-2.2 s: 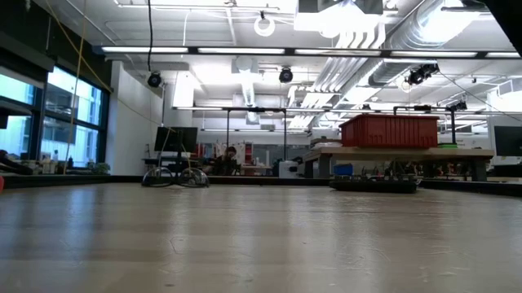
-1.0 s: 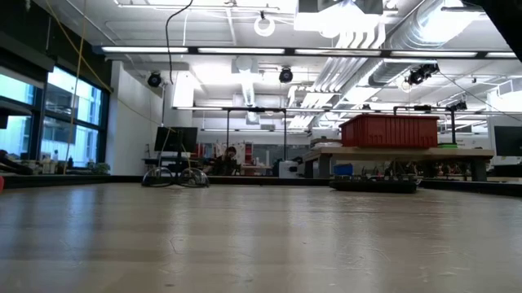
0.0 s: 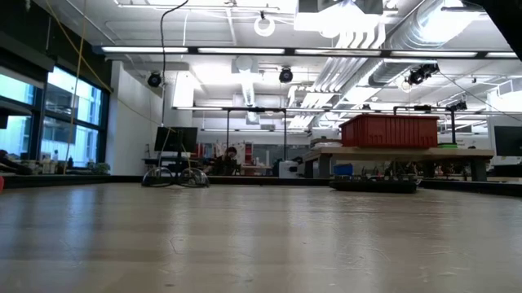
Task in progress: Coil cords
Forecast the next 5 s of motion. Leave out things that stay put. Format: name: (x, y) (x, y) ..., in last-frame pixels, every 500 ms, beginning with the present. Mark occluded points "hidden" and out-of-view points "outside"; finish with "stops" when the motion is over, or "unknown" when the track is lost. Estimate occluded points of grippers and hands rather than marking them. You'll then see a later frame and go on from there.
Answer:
black cord: (162, 35) (169, 38) (175, 35) (172, 40) (163, 61) (152, 61) (141, 62) (142, 63) (151, 64) (159, 64) (168, 56)

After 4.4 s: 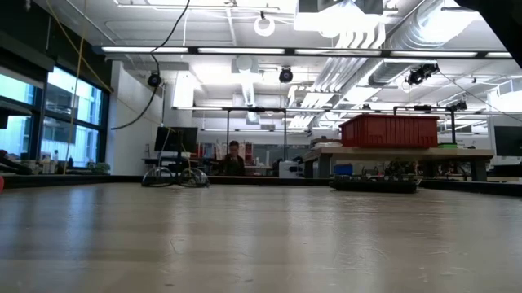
black cord: (157, 65) (166, 57) (180, 56) (160, 48) (155, 42) (161, 42) (160, 38) (169, 36) (177, 34) (192, 41) (208, 49)

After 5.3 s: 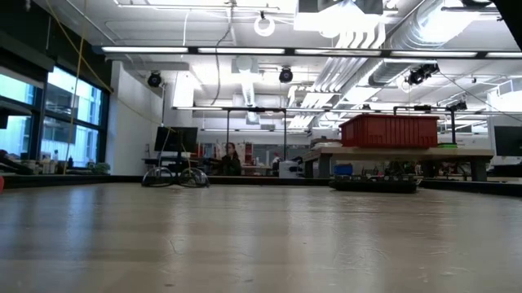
black cord: (217, 53) (192, 44) (197, 37) (206, 31) (205, 30) (183, 25) (152, 14) (161, 6) (169, 15) (182, 29) (202, 34)

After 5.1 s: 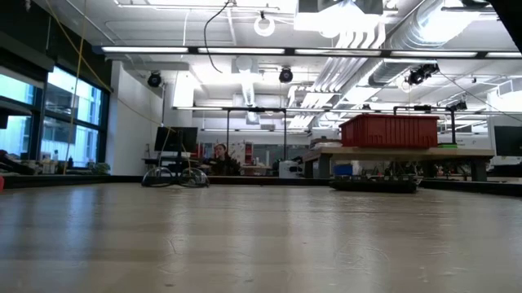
black cord: (206, 34) (208, 31) (228, 32) (236, 23) (233, 18) (237, 13) (241, 7) (229, 6) hidden hidden hidden

